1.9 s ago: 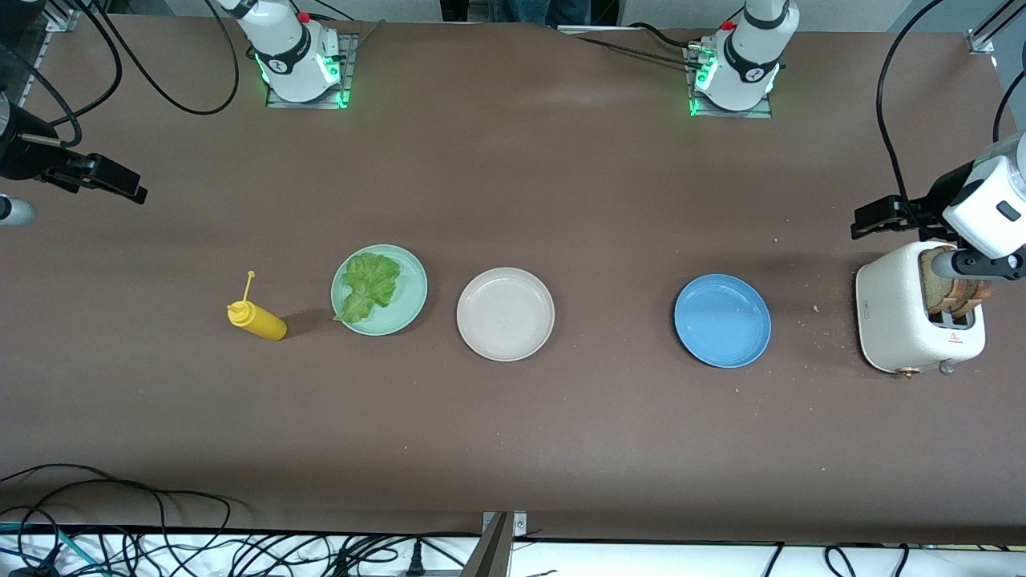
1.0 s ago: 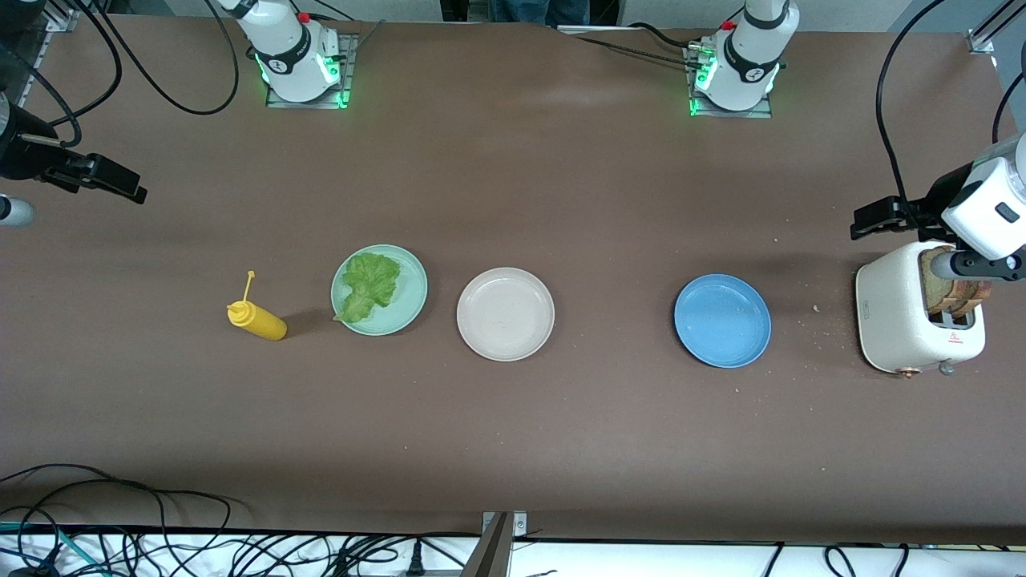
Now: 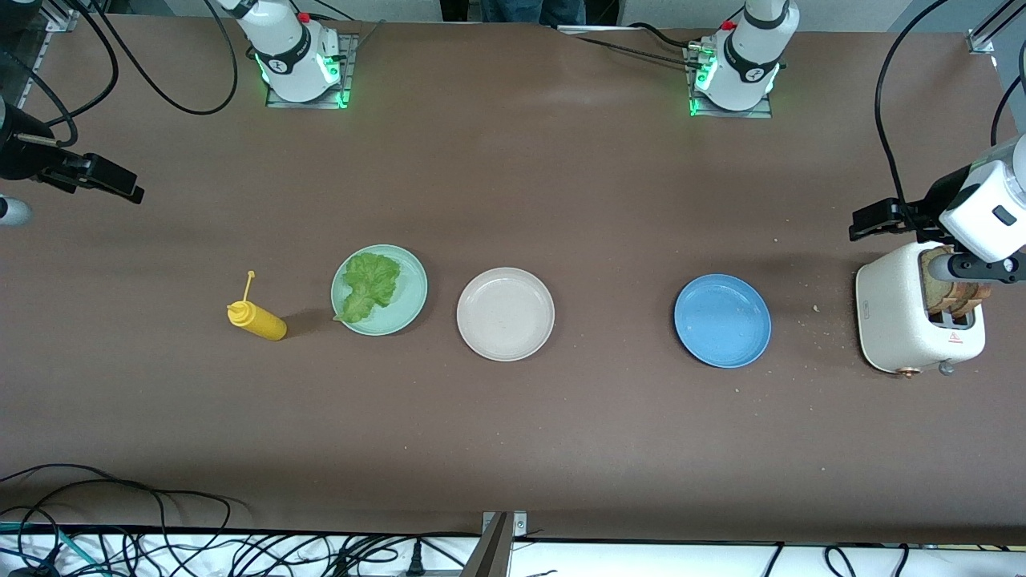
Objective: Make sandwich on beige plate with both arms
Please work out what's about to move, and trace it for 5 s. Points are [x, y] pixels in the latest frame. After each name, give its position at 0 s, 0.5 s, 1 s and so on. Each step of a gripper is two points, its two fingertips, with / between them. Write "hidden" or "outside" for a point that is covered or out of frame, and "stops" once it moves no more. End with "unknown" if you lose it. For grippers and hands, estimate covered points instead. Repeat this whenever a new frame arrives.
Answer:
robot's left gripper: [854, 233]/[916, 235] [854, 233]/[916, 235] [867, 235]/[929, 236] [919, 246]/[979, 248] [934, 264]/[996, 267] [929, 284]/[985, 288] [929, 280]/[982, 285] [923, 278]/[975, 282] [933, 267]/[974, 270] [944, 264]/[954, 265] [945, 265]/[951, 265]

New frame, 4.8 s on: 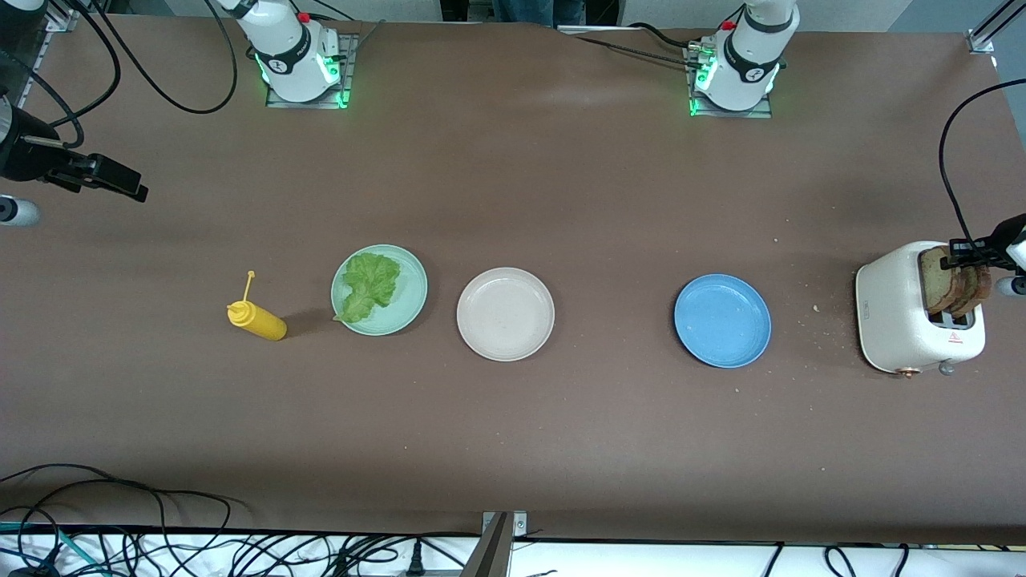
light brown bread slice: [936, 282] [954, 284] [872, 276] [730, 271] [626, 272] [564, 287] [514, 305] [505, 309] [500, 313] stops
robot's left gripper: [944, 265]/[950, 265] [969, 259]/[974, 260] [898, 253]/[902, 254] [753, 257]/[755, 258] [643, 259]/[645, 259] [577, 273]/[579, 273] [529, 291]/[531, 291] [515, 294]/[517, 295] [519, 298]/[521, 298] [515, 300]/[517, 301] [519, 304]/[533, 309]

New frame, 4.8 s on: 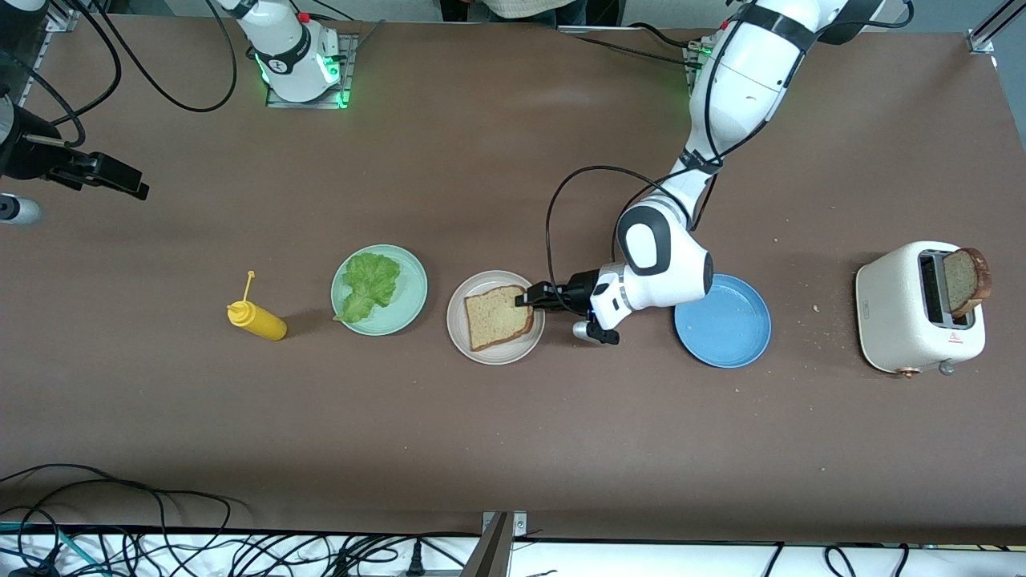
green lettuce leaf: [369, 285] [369, 285] [369, 285] [369, 285] [369, 285] [369, 285] [369, 285] [370, 287] [363, 297] [392, 310] [425, 323]
robot's left gripper: [515, 301]/[524, 305] [534, 308]/[557, 317] [587, 307]/[616, 319] [691, 287]/[728, 297] [792, 290]/[839, 295] [852, 288]/[908, 293] [871, 288]/[930, 292] [863, 291]/[921, 295] stops
robot's right gripper: [83, 185]/[143, 194] [89, 194]/[148, 203] [132, 231]/[190, 235] [190, 258]/[245, 257] [240, 288]/[288, 285] [301, 293]/[344, 289] [335, 300]/[373, 296] [353, 303]/[369, 302] [357, 309]/[359, 309] [371, 319]/[372, 319] [418, 331]/[419, 331]

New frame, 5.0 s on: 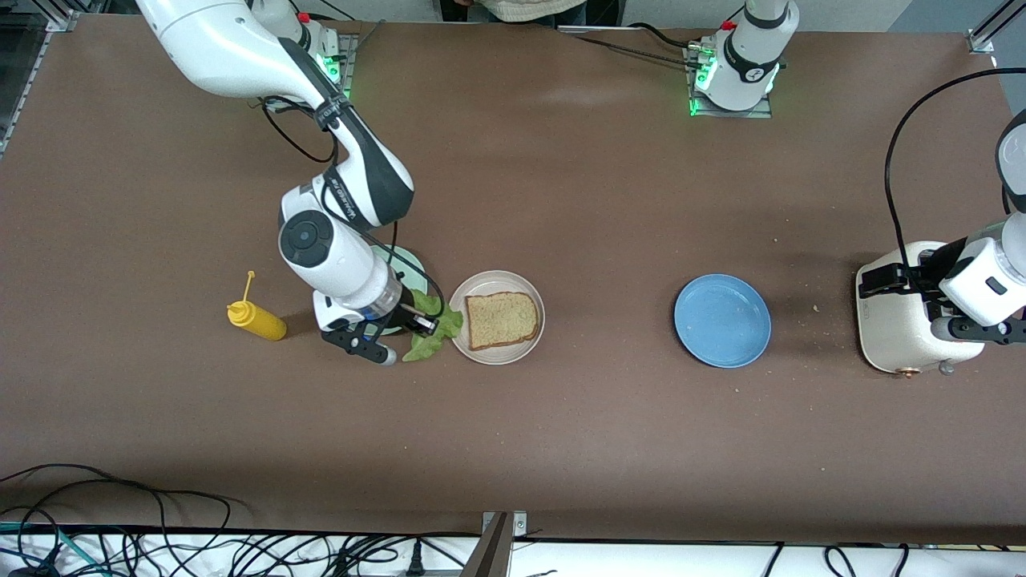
green lettuce leaf: [428, 324] [465, 332] [492, 333] [502, 327] [503, 315] stops
robot's right gripper: [421, 333]/[423, 333] [459, 342]/[460, 343] [479, 346]/[480, 347] [487, 342]/[488, 343] [486, 330]/[488, 333] [482, 323]/[490, 333] [474, 312]/[496, 342] [448, 319]/[474, 352] [358, 323]/[391, 355] [271, 317]/[305, 347] [220, 309]/[250, 342]

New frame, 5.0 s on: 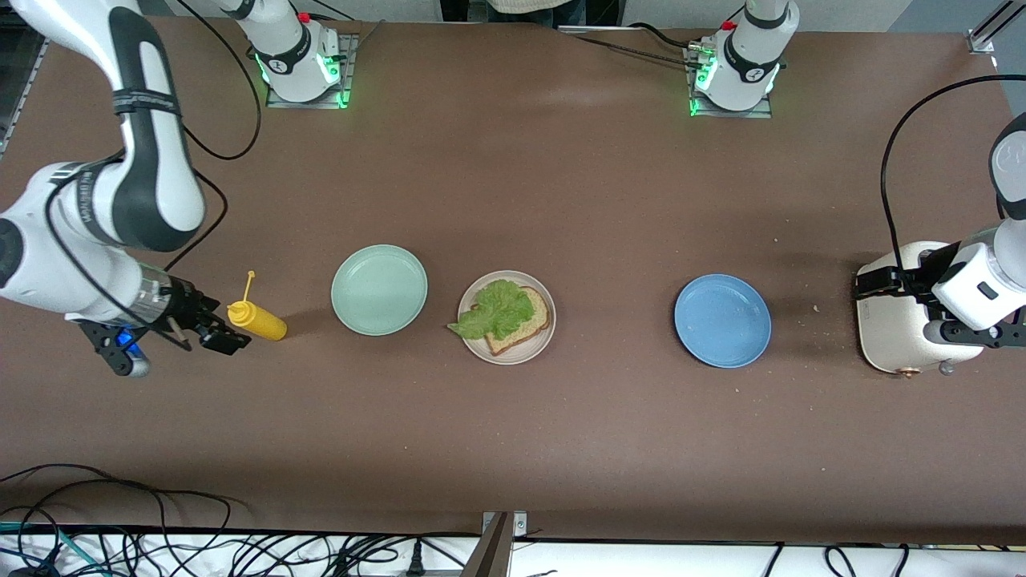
yellow mustard bottle: [256, 319] [256, 319] [256, 319] [256, 319] [256, 319] [256, 319] [259, 317] [267, 319] [288, 333] [300, 339] [278, 325]
robot's right gripper: [215, 308]/[244, 341] [200, 300]/[222, 336] [209, 300]/[223, 336] [222, 296]/[231, 335] [235, 296]/[243, 335] [248, 297]/[254, 332] [263, 305]/[265, 320] [270, 311]/[271, 317] [295, 332]/[295, 335] [310, 340]/[310, 344] [284, 328]/[284, 331]

